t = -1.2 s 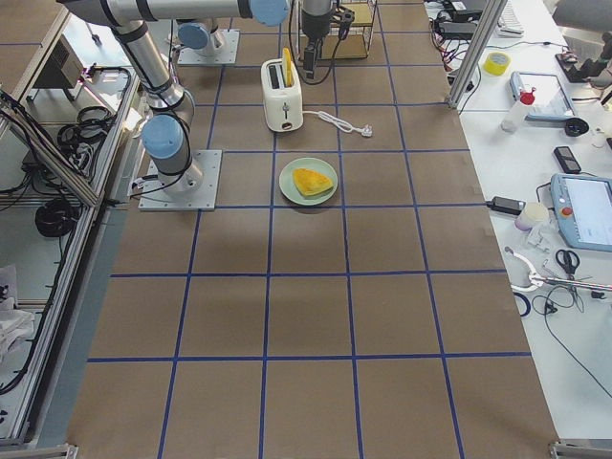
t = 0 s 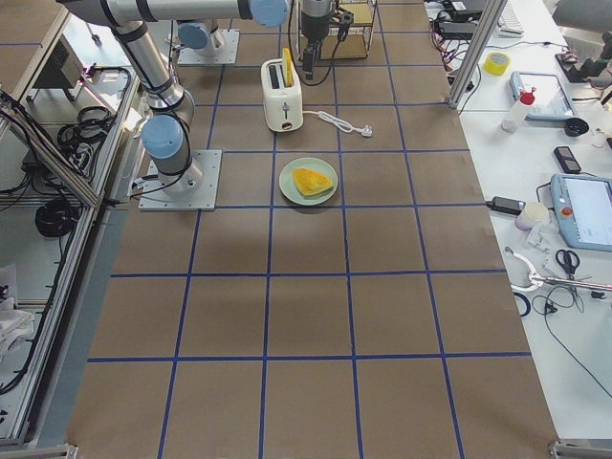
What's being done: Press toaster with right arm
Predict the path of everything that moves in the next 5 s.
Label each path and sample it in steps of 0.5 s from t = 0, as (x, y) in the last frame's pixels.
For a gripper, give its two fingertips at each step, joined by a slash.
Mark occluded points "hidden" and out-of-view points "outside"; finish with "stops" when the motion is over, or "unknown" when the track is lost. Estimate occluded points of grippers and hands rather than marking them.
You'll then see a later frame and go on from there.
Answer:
black robot gripper: (307, 79)/(310, 79) (307, 80)/(309, 80) (306, 81)/(309, 81) (306, 81)/(309, 81) (309, 79)/(311, 79) (311, 77)/(314, 77) (310, 85)/(313, 85) (309, 94)/(312, 94) (303, 99)/(305, 99) (294, 103)/(297, 103) (287, 106)/(290, 106)

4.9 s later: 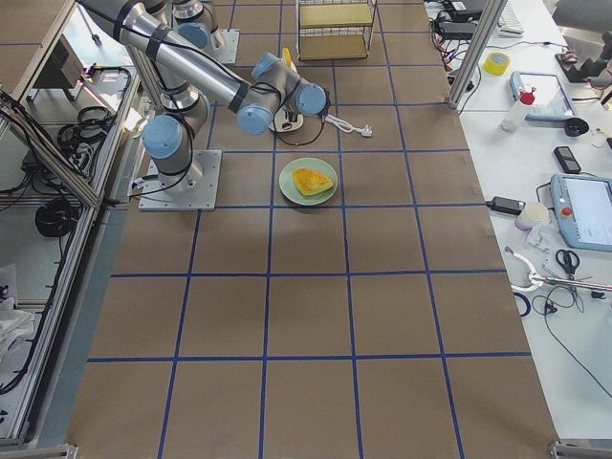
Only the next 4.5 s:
black robot gripper: (287, 106)/(290, 106) (286, 108)/(289, 108) (285, 109)/(288, 109) (285, 113)/(288, 113) (285, 117)/(288, 117) (287, 121)/(290, 121) (293, 116)/(296, 117) (300, 109)/(303, 110) (303, 96)/(306, 96) (305, 86)/(308, 86)

